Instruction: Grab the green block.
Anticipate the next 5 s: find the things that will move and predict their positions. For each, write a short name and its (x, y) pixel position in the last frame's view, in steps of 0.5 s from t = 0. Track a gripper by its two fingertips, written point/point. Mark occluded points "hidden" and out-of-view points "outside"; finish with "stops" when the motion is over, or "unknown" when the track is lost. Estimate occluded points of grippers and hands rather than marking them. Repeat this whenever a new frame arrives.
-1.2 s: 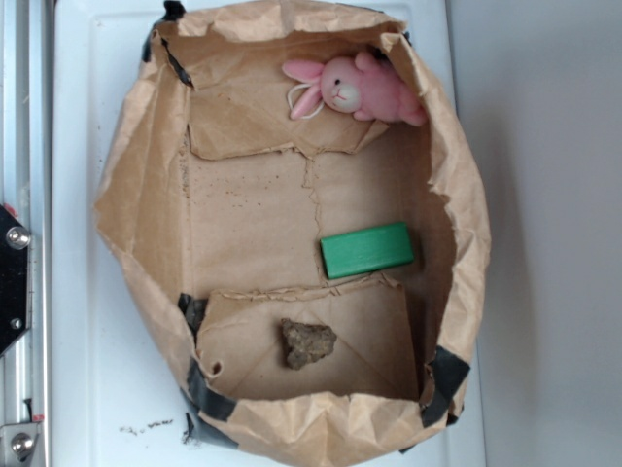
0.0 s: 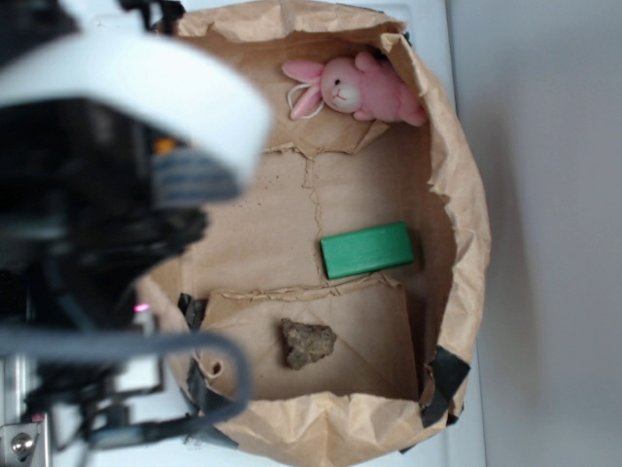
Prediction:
black robot gripper: (121, 195)/(124, 302) (277, 189)/(282, 296) (287, 187)/(293, 294) (292, 189)/(298, 294) (320, 199)/(326, 297) (348, 204)/(356, 298) (380, 197)/(391, 286) (388, 198)/(404, 280) (375, 208)/(395, 287) (366, 225)/(381, 290) (366, 239)/(376, 284)

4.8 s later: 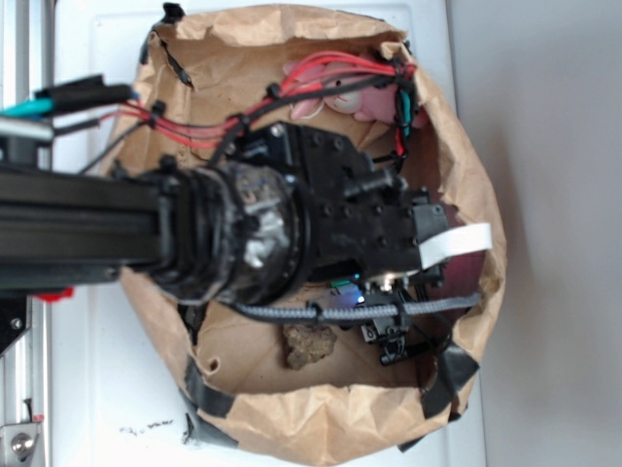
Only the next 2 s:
green block: (369, 259) (371, 263) (371, 263) hidden (327, 209)
black robot gripper: (365, 236)/(376, 285) (367, 242)/(375, 282) (367, 242)/(375, 282) (347, 244)/(352, 289) (335, 200)/(339, 252)

